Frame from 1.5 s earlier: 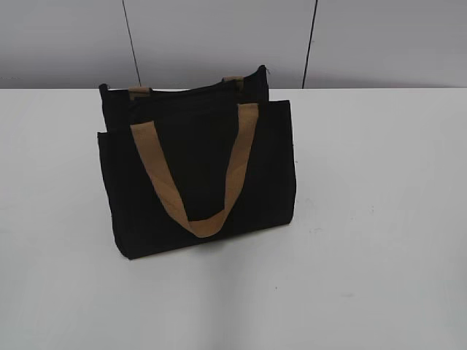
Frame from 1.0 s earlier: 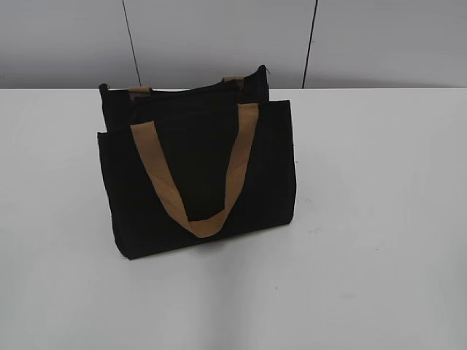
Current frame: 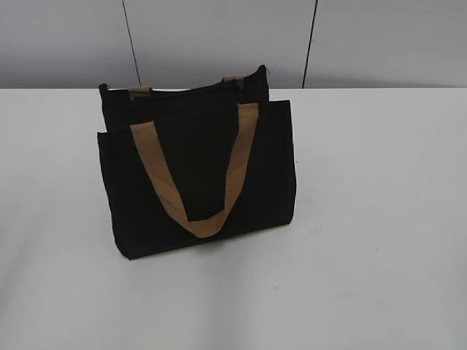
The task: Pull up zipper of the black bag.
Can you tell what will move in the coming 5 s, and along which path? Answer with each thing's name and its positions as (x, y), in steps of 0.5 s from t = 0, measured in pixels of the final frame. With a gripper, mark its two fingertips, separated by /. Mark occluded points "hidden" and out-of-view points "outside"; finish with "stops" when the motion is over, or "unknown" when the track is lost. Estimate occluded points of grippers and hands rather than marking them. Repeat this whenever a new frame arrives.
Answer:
metal zipper pull with ring: hidden hidden hidden hidden hidden hidden hidden hidden hidden (104, 98) (117, 105)
robot's left gripper: outside outside (19, 114)/(49, 116) (42, 149)/(70, 152) (86, 170)/(109, 181) (94, 173)/(117, 183) (109, 166)/(131, 175) (115, 170)/(125, 174) (112, 148)/(113, 148) (71, 80)/(71, 80) (72, 55)/(72, 55)

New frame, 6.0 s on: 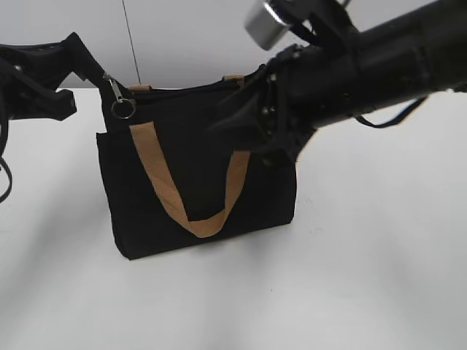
metal zipper pull with ring: (120, 99) (118, 99) (110, 97) (111, 97) (111, 96) (110, 94) (112, 87) (117, 92) (124, 106) (173, 101) (233, 91)
robot's left gripper: (73, 55)/(73, 55) (72, 54)/(73, 55) (72, 55)/(73, 55) (72, 55)/(73, 55) (73, 56)/(73, 56) (73, 58)/(73, 58) (73, 73)/(74, 73) (72, 128)/(72, 128) (56, 144)/(57, 144) (56, 148)/(56, 148) (56, 148)/(56, 148)
robot's right gripper: (211, 138)/(222, 114) (130, 115)/(141, 94) (107, 122)/(118, 106) (118, 112)/(118, 112) (117, 112)/(118, 112) (110, 108)/(114, 104) (119, 101)/(119, 101) (121, 94)/(121, 94) (134, 108)/(134, 108) (189, 101)/(189, 101) (255, 92)/(255, 92)

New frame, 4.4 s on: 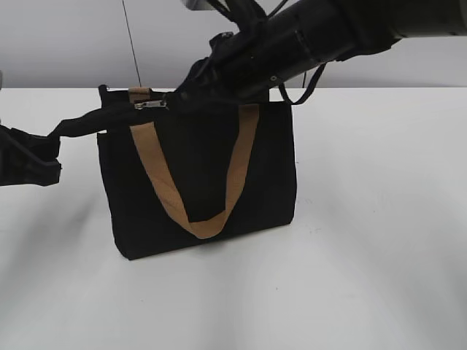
metal zipper pull with ring: (154, 104) (223, 92) (255, 92) (243, 96) stops
robot's left gripper: (56, 147)/(56, 147) (56, 148)/(56, 148) (56, 148)/(56, 149) (42, 158)/(61, 160) (2, 161)/(35, 163) outside outside outside outside outside outside
robot's right gripper: (172, 104)/(172, 104) (237, 93)/(237, 93) (271, 94)/(271, 94) (288, 87)/(302, 86) (324, 106)/(342, 100) (404, 144)/(426, 132) outside outside stops

